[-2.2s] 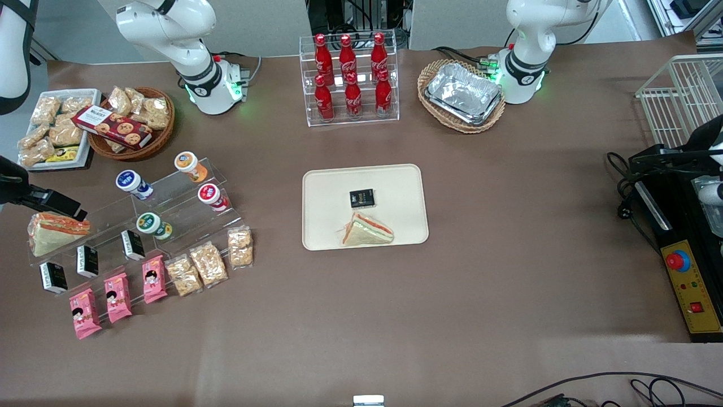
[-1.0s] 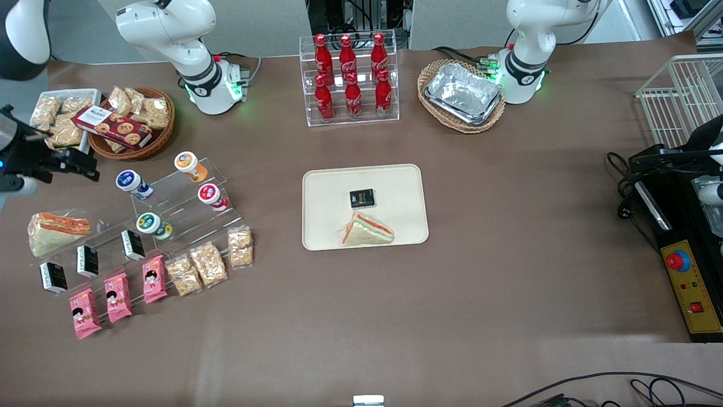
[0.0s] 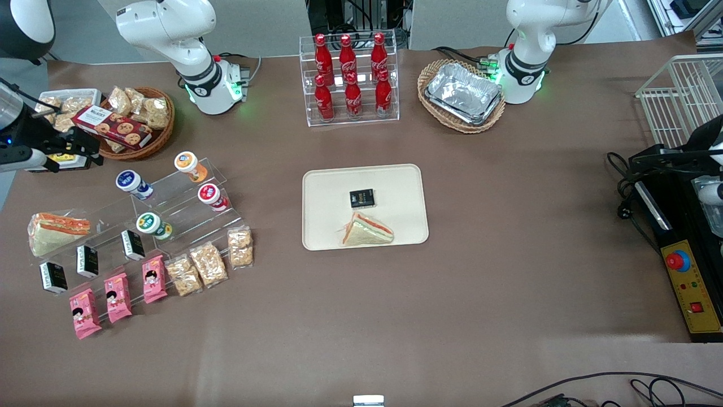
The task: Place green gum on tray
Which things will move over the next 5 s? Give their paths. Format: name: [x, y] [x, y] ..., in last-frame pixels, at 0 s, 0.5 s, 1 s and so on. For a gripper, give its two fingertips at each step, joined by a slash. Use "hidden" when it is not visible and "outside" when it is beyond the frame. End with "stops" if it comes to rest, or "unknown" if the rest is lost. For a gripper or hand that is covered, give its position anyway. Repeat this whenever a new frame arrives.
green-lidded gum bottle: [154, 225] [154, 225] [154, 225] [154, 225] [154, 225] [154, 225] [154, 225] [144, 222] [111, 200] [163, 181] [242, 191]
gripper: [61, 169]/[101, 162] [78, 192]/[116, 186] [104, 213]/[139, 208] [124, 226]/[157, 221] [134, 230]/[166, 225] [136, 229]/[167, 225] [142, 227]/[162, 224] [137, 228]/[157, 224] [94, 198]/[117, 193] [140, 178]/[165, 173] [236, 180]/[260, 179]

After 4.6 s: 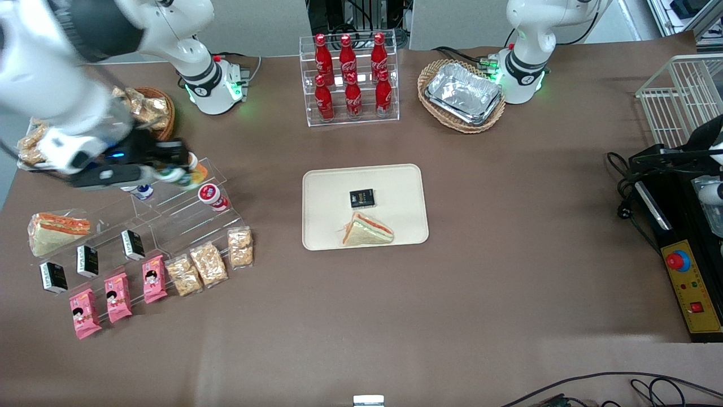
green-lidded gum bottle: [179, 176] [262, 195] [296, 195] [307, 192] [318, 190] stops
gripper: [165, 172]/[190, 169] [252, 189]/[275, 188] [283, 195]/[303, 195] [306, 184]/[324, 184] [309, 189]/[330, 189] [305, 189]/[334, 189] [285, 187]/[317, 187] [184, 211]/[220, 210] [68, 226]/[107, 225] [29, 216]/[70, 217] [32, 216]/[73, 219]

